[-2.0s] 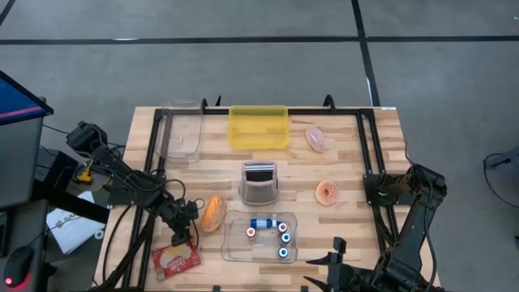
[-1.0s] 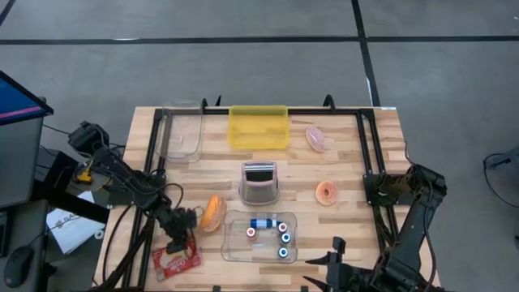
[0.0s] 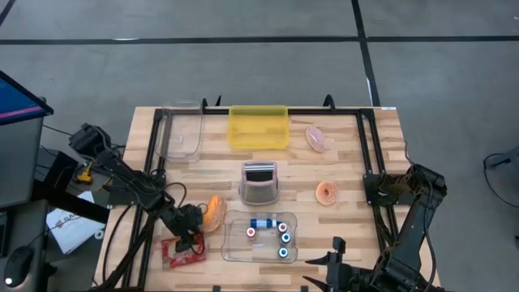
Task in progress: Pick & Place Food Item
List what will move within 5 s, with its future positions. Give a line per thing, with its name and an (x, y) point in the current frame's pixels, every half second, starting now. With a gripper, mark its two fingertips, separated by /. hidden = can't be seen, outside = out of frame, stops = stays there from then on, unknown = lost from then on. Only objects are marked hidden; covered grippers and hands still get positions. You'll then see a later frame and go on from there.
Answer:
red snack packet: (183, 251) (183, 251) (183, 251) (183, 252) (183, 252) (182, 254) (177, 259) (185, 252) (205, 217) (223, 160) (258, 111)
robot's left gripper: (197, 234)/(197, 245) (195, 232)/(195, 243) (194, 233)/(194, 244) (189, 237)/(189, 248) (190, 238)/(191, 246) (190, 241)/(190, 242) (184, 250)/(184, 250) (188, 248)/(188, 248) (204, 216)/(204, 216) (206, 144)/(206, 144) (250, 92)/(250, 92)

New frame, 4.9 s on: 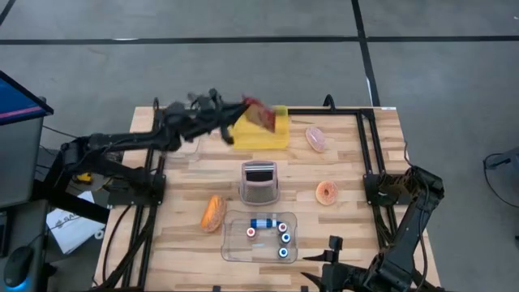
red snack packet: (259, 114) (253, 100) (252, 118) (250, 121) (253, 117) (255, 124) (255, 129) stops
robot's left gripper: (249, 103)/(249, 103) (245, 91)/(245, 91) (247, 108)/(247, 108) (245, 111)/(245, 111) (245, 104)/(248, 110) (234, 95)/(236, 107) (196, 165)/(183, 185) (176, 212)/(165, 234) stops
robot's right gripper: (301, 271)/(303, 258) (304, 272)/(306, 260) (298, 264)/(300, 252) (292, 259)/(295, 247) (292, 261)/(295, 249) (304, 244)/(309, 234) (307, 208)/(318, 197) (328, 149)/(344, 146) (315, 132)/(330, 128) (311, 135)/(325, 132) (309, 140)/(322, 135)

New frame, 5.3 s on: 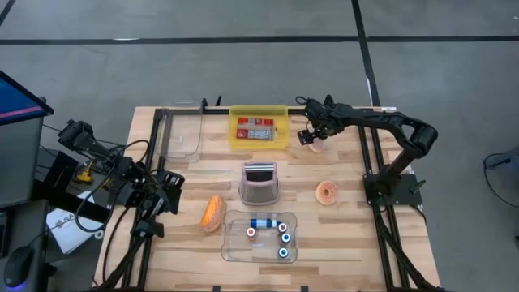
pink oval pastry: (315, 140) (315, 140) (314, 140) (314, 140) (314, 141) (313, 142) (310, 143) (311, 154) (293, 172) (264, 188) (256, 192)
robot's left gripper: (174, 215)/(162, 236) (174, 214)/(162, 236) (174, 214)/(162, 236) (174, 214)/(162, 236) (174, 215)/(162, 236) (174, 214)/(162, 236) (192, 207)/(183, 230) (227, 197)/(224, 218) (243, 170)/(234, 196) (251, 172)/(248, 201) (249, 175)/(245, 206)
robot's right gripper: (308, 138)/(321, 134) (309, 142)/(322, 138) (304, 144)/(318, 139) (306, 150)/(319, 144) (305, 143)/(317, 137) (304, 143)/(315, 138) (304, 142)/(315, 138) (315, 153)/(317, 149) (297, 183)/(296, 168) (266, 202)/(266, 181) (256, 205)/(256, 184)

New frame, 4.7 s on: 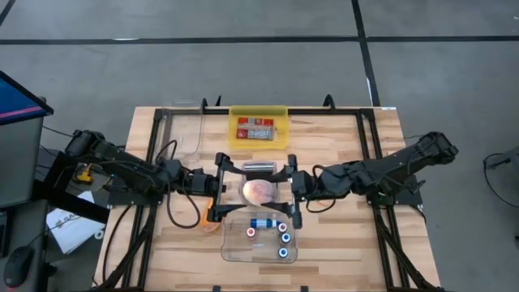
pink oval pastry: (259, 191) (254, 193) (247, 187) (247, 187) (247, 187) (247, 189) (229, 160) (211, 131) (199, 115) (192, 116) (189, 128)
robot's left gripper: (250, 175)/(247, 205) (249, 174)/(245, 206) (249, 171)/(245, 202) (249, 176)/(245, 199) (248, 178)/(245, 196) (248, 176)/(246, 194) (248, 168)/(249, 186) (211, 117)/(219, 129) (194, 106)/(205, 112) (186, 104)/(198, 107) (178, 109)/(188, 114)
robot's right gripper: (262, 205)/(261, 184) (256, 203)/(255, 183) (251, 201)/(249, 180) (250, 200)/(249, 180) (251, 202)/(249, 181) (253, 209)/(250, 183) (259, 201)/(258, 173) (277, 211)/(277, 181) (278, 212)/(280, 184) (278, 210)/(281, 184) (278, 205)/(283, 180)

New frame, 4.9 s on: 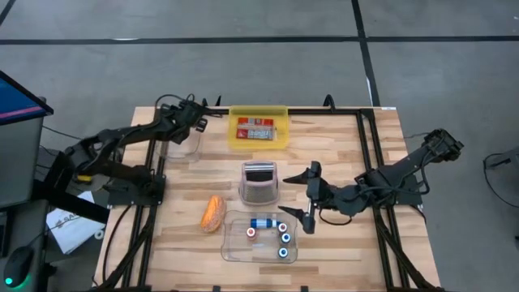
robot's left gripper: (179, 108)/(189, 112) (178, 110)/(188, 117) (172, 103)/(186, 112) (195, 130)/(205, 141) (206, 175)/(205, 193) (205, 200)/(205, 219) (194, 193)/(196, 212) (189, 186)/(194, 203) (189, 190)/(201, 202) (195, 205)/(209, 215) (197, 207)/(212, 217)

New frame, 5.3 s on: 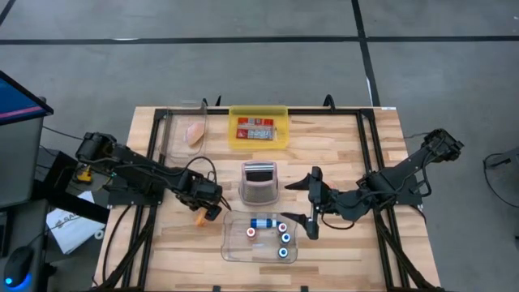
orange bread roll: (206, 208) (202, 205) (206, 188) (206, 149) (193, 122) (185, 121) (184, 122) (184, 122) (180, 127) (174, 136) (176, 136)
robot's left gripper: (196, 208)/(211, 218) (195, 209)/(207, 217) (206, 200)/(213, 205) (211, 151)/(216, 153) (189, 125)/(197, 127) (176, 124)/(185, 126) (174, 122)/(188, 125) (173, 121)/(187, 124) (173, 118)/(188, 122) (173, 116)/(189, 120) (193, 123)/(205, 128)

